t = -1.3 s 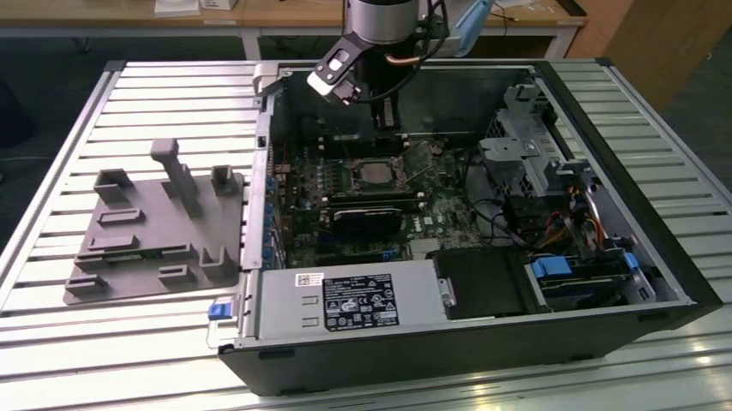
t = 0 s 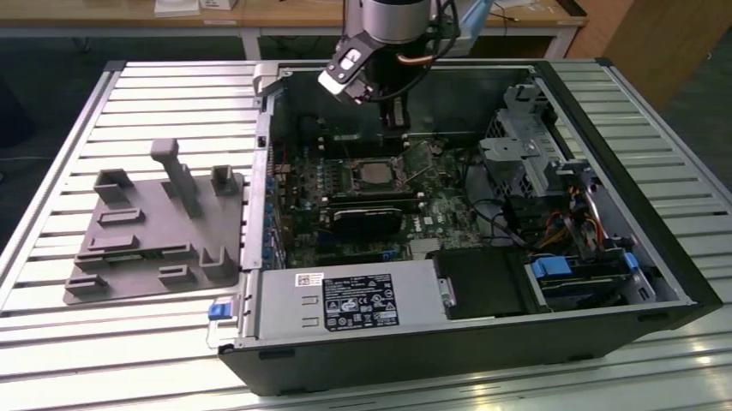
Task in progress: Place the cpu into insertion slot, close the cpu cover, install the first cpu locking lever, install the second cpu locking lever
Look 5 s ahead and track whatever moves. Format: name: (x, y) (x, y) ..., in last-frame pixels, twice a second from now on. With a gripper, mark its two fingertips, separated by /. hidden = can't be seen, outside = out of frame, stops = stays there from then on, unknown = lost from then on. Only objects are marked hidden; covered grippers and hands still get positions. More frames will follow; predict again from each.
gripper: (390, 151)/(390, 151) (400, 151)/(400, 151) (411, 150)/(411, 150) (423, 150)/(423, 150) (433, 150)/(433, 150) (439, 150)/(439, 150) (440, 152)/(440, 152) (439, 156)/(439, 156) (437, 160)/(437, 160) stops

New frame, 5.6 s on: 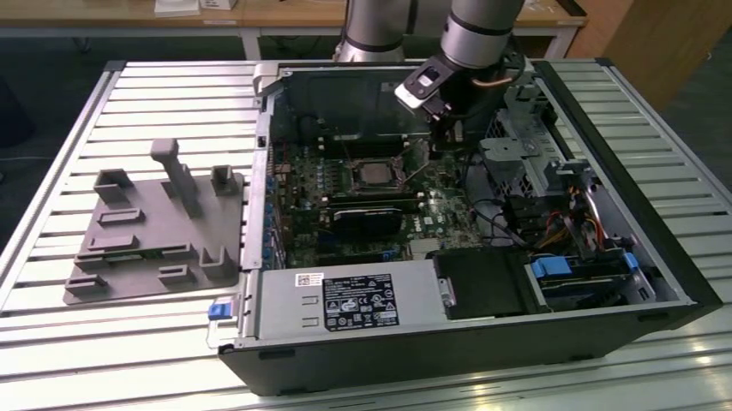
metal cpu cover: (416, 160) (414, 159) (411, 158) (406, 158) (395, 162) (376, 172) stops
metal cpu locking lever: (347, 150) (347, 150) (347, 150) (347, 150) (347, 150) (347, 150) (361, 150) (369, 151) stops
gripper: (429, 163)/(429, 163) (424, 163)/(424, 163) (423, 163)/(423, 163) (416, 163)/(416, 163) (407, 164)/(407, 164) (400, 164)/(400, 164) (399, 164)/(399, 164) (398, 165)/(398, 165) (389, 166)/(389, 166) stops

